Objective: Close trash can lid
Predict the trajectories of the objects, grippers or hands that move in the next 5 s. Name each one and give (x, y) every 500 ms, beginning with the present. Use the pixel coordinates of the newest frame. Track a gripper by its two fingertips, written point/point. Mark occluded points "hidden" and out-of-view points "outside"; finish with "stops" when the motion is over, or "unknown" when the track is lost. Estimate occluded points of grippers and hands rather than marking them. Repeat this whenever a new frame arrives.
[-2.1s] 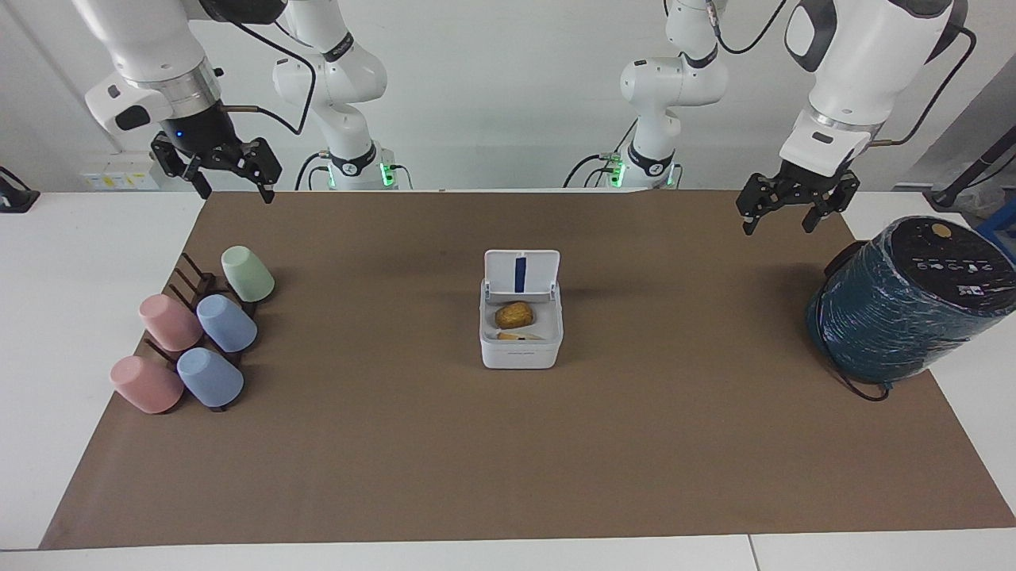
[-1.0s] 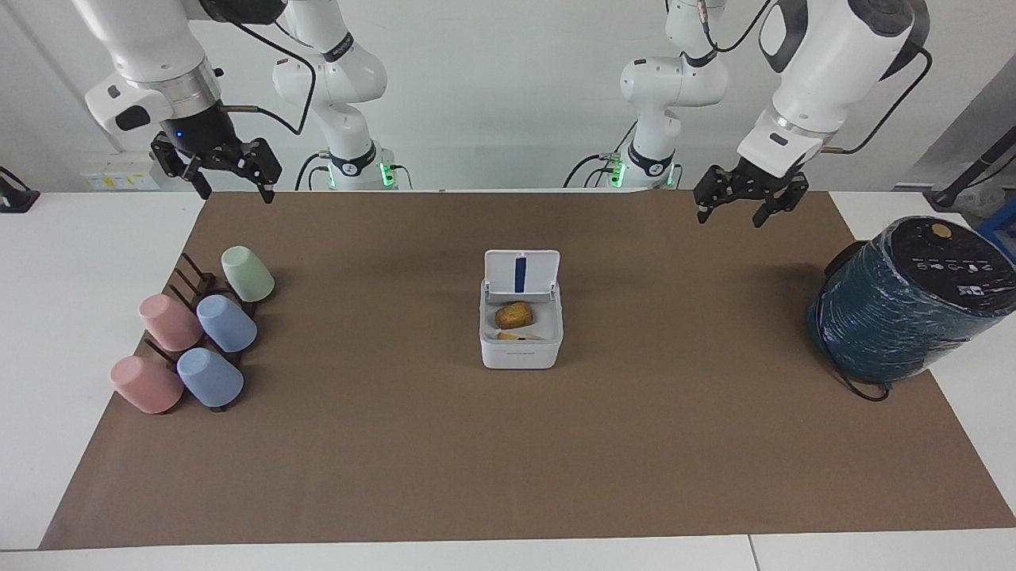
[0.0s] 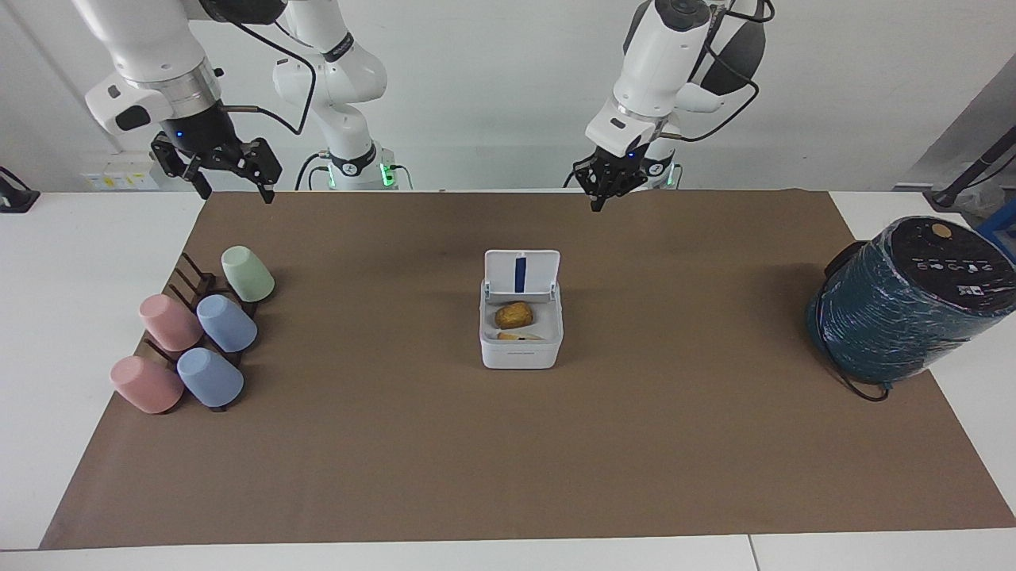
white trash can lid: (521, 271) (521, 271) (521, 274) (521, 283) (521, 290) (521, 293) (521, 299) (521, 305) stops
right gripper: (594, 209)/(599, 211) (552, 227)/(557, 227) (537, 258)/(542, 258) (543, 282)/(548, 283) (543, 294)/(548, 296) (544, 298)/(548, 300) (546, 305)/(551, 306) (549, 311)/(554, 313) (539, 316)/(543, 317) (531, 318)/(536, 320) (528, 319)/(532, 320)

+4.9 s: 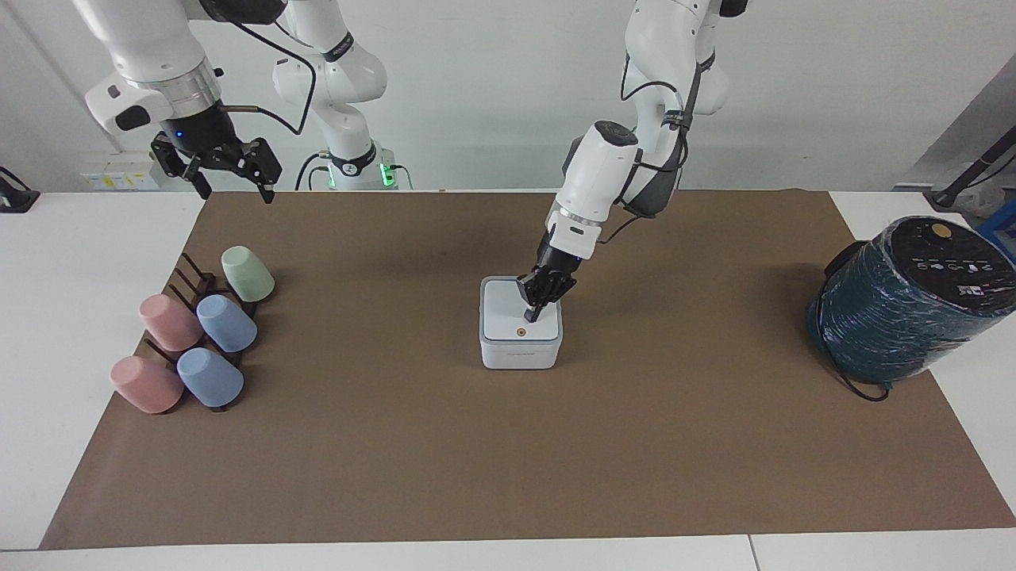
right gripper: (529, 319)/(533, 320) (525, 319)/(530, 321) (525, 320)/(530, 322) (525, 319)/(529, 320) (523, 315)/(528, 317) (560, 300)/(565, 303) (657, 282)/(661, 285) (720, 241)/(725, 244) (717, 217)/(724, 219) (707, 217)/(741, 217) (703, 217)/(759, 219)

